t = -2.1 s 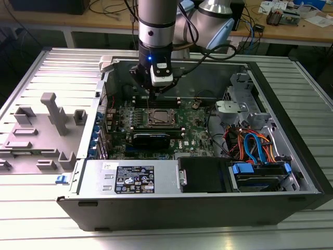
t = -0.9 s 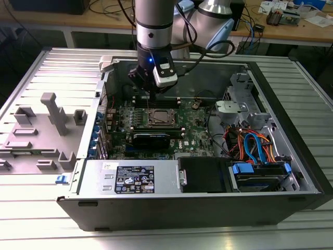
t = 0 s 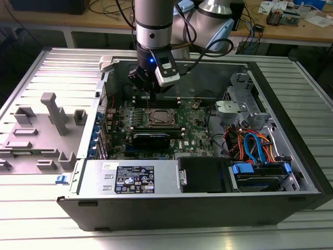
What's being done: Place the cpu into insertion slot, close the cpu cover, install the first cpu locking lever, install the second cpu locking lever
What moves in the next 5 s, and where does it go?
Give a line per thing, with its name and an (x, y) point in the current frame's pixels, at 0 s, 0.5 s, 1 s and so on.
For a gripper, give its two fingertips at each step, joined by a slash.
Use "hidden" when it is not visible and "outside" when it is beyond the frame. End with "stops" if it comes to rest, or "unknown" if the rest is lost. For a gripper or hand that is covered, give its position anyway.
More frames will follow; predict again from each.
gripper: (153, 102)/(153, 102) (153, 102)/(153, 102) (153, 102)/(153, 102) (153, 102)/(153, 102) (153, 102)/(152, 102) (149, 102)/(149, 102) (148, 102)/(147, 102) (146, 102)/(146, 102) (145, 102)/(145, 102) stops

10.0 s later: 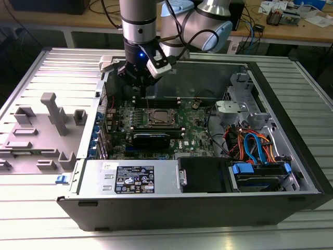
metal cpu locking lever: (147, 100) (147, 100) (149, 100) (152, 101) (157, 104) stops
gripper: (143, 96)/(143, 96) (143, 96)/(143, 96) (145, 96)/(145, 96) (150, 96)/(150, 96) (154, 97)/(153, 97) (155, 97)/(155, 98) (156, 98)/(156, 98) stops

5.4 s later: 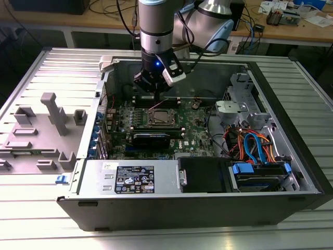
gripper: (157, 101)/(157, 101) (157, 101)/(157, 101) (158, 102)/(158, 102) (159, 102)/(159, 102) (161, 102)/(160, 102) (162, 102)/(162, 102) (164, 103)/(163, 103) (165, 104)/(165, 104) (166, 105)/(166, 105) stops

